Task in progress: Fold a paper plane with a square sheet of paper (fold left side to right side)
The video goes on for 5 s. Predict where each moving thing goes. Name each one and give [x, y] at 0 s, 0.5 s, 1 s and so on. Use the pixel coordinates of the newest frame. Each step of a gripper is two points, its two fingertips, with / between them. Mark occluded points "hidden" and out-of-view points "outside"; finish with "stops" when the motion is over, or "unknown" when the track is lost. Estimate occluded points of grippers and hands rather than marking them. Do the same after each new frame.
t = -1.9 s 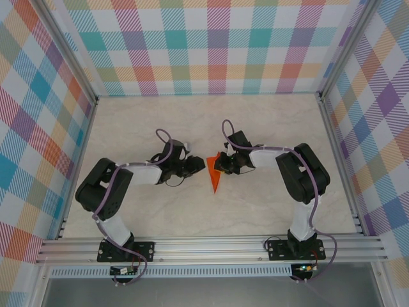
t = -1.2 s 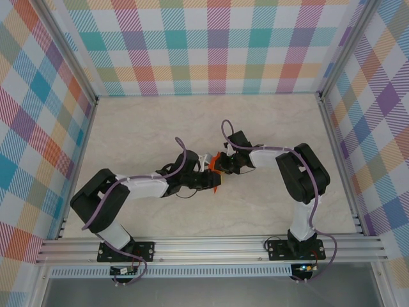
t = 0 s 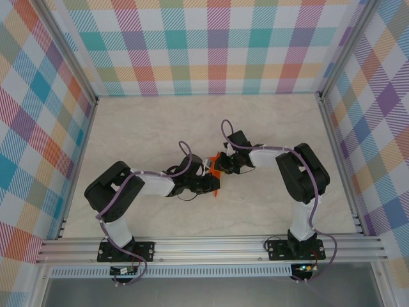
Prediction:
robot's left gripper: [219, 187]/[221, 186] [219, 189]/[221, 188] [220, 189]/[222, 189] [220, 190]/[222, 190] [219, 193]/[220, 193] [216, 202]/[217, 202] [215, 185]/[216, 185] [220, 187]/[221, 187] stops
robot's right gripper: [215, 169]/[217, 170] [215, 169]/[217, 170] [215, 169]/[217, 170] [215, 170]/[217, 170] [215, 170]/[217, 171] [215, 170]/[217, 171] [215, 170]/[217, 171] [215, 170]/[217, 170] [219, 166]/[219, 166] [220, 176]/[220, 176] [216, 176]/[216, 176]

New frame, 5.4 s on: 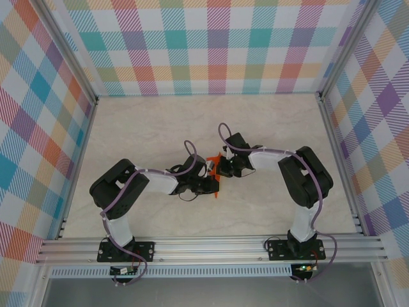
robot's left gripper: [219, 189]/[219, 189] [219, 189]/[219, 189] [219, 188]/[219, 188] [218, 187]/[218, 187] [218, 186]/[218, 186] [217, 189]/[217, 189] [217, 189]/[217, 189] [214, 198]/[214, 198] [209, 201]/[209, 201] [180, 177]/[186, 177] [174, 176]/[180, 175]
robot's right gripper: [218, 173]/[218, 173] [219, 170]/[219, 170] [220, 163]/[220, 163] [221, 159]/[221, 159] [226, 151]/[226, 151] [232, 145]/[232, 145] [217, 162]/[217, 162] [218, 162]/[218, 162] [217, 159]/[222, 160] [211, 160]/[228, 161] [219, 172]/[219, 172]

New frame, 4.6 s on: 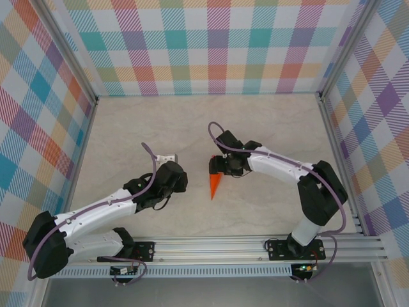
orange paper: [217, 172] [215, 169] [226, 184] [229, 185] [229, 185] [227, 184] [221, 160] [217, 143] stops
robot's left gripper: [177, 177]/[184, 176] [173, 175]/[179, 175] [170, 175]/[176, 174] [167, 175]/[178, 174] [160, 177]/[183, 174] [163, 177]/[186, 176] [172, 174]/[192, 180] [174, 176]/[193, 183] [173, 176]/[193, 183] [168, 175]/[190, 180] [130, 161]/[155, 156]
robot's right gripper: [214, 169]/[229, 170] [216, 170]/[216, 170] [234, 187]/[234, 187] [236, 177]/[248, 179] [224, 194]/[236, 193] [224, 196]/[230, 196] [219, 166]/[219, 166] [215, 152]/[215, 152] [214, 153]/[218, 153] [215, 149]/[224, 148] [257, 148]/[282, 149]

